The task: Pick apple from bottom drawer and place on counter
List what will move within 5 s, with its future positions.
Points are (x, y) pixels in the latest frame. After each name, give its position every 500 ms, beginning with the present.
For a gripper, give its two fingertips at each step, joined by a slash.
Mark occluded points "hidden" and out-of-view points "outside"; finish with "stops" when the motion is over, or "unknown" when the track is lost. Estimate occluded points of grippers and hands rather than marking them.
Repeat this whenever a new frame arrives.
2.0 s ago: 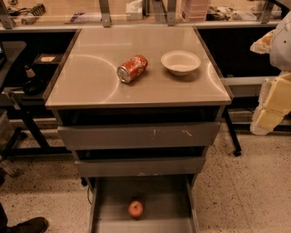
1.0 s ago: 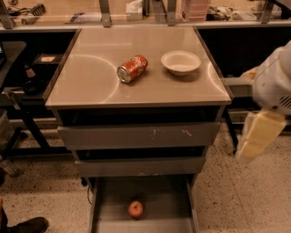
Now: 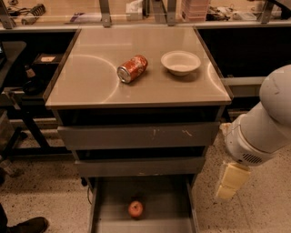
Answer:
robot gripper with yellow fingers: (221, 127)/(220, 199) (212, 150)/(205, 214) (202, 172)/(190, 228) (202, 174)/(188, 228) (201, 176)/(187, 229) (193, 182)/(180, 230) (188, 188)/(176, 231) (186, 190)/(175, 231) (181, 196)/(172, 231) (179, 197)/(171, 231) (172, 200)/(164, 231)

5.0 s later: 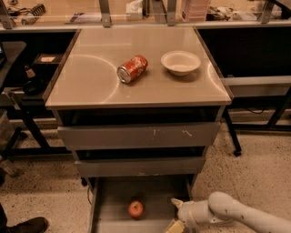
robot gripper with yellow fingers: (172, 200)/(164, 231) (164, 201)/(156, 231) (161, 202)/(153, 231) (158, 203)/(150, 231) (153, 200)/(143, 231) (151, 197)/(141, 230) (149, 197)/(139, 229) (148, 195)/(138, 226) (147, 193)/(136, 223) (146, 192)/(134, 222) (145, 190)/(132, 221)

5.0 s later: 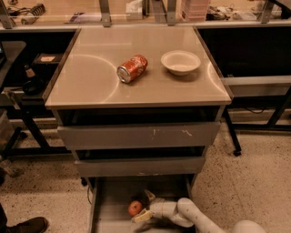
red apple: (135, 209) (135, 209) (135, 209) (134, 212) (133, 213) (133, 214) (133, 215) stops
robot gripper with yellow fingers: (145, 190)/(132, 221) (141, 193)/(129, 222) (139, 195)/(128, 219) (134, 200)/(130, 213) (133, 201)/(130, 210) (132, 202)/(131, 209) (131, 204)/(131, 207) (130, 200)/(130, 203) stops

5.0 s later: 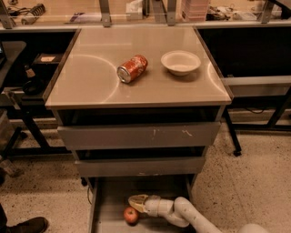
robot gripper with yellow fingers: (129, 199)/(129, 202) (135, 193)/(128, 209) (140, 187)/(128, 217) (142, 190)/(127, 224) (143, 194)/(126, 229) (140, 196)/(123, 231) (136, 195)/(118, 231) (134, 194)/(116, 230) (132, 195)/(116, 227) (131, 195)/(116, 224) (127, 198)/(117, 219)

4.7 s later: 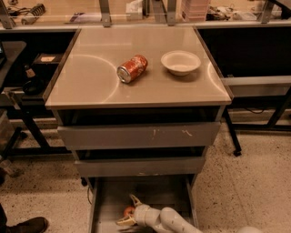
robot gripper with yellow fingers: (130, 195)/(116, 223) (126, 199)/(117, 217) (123, 203)/(118, 213) (121, 206)/(119, 210) (123, 201)/(122, 204) (127, 195)/(125, 197) (127, 193)/(126, 195) (127, 193)/(126, 195) (135, 187)/(122, 204) (143, 181)/(119, 213) (145, 185)/(121, 217)

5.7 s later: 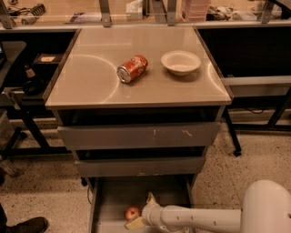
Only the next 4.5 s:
robot gripper with yellow fingers: (150, 193)/(126, 226) (149, 192)/(124, 225) (147, 191)/(122, 223) (146, 191)/(121, 222) (146, 192)/(121, 223) (146, 193)/(120, 223) (146, 196)/(119, 226) (145, 200)/(118, 230) (140, 204)/(120, 227) (136, 207)/(123, 222)

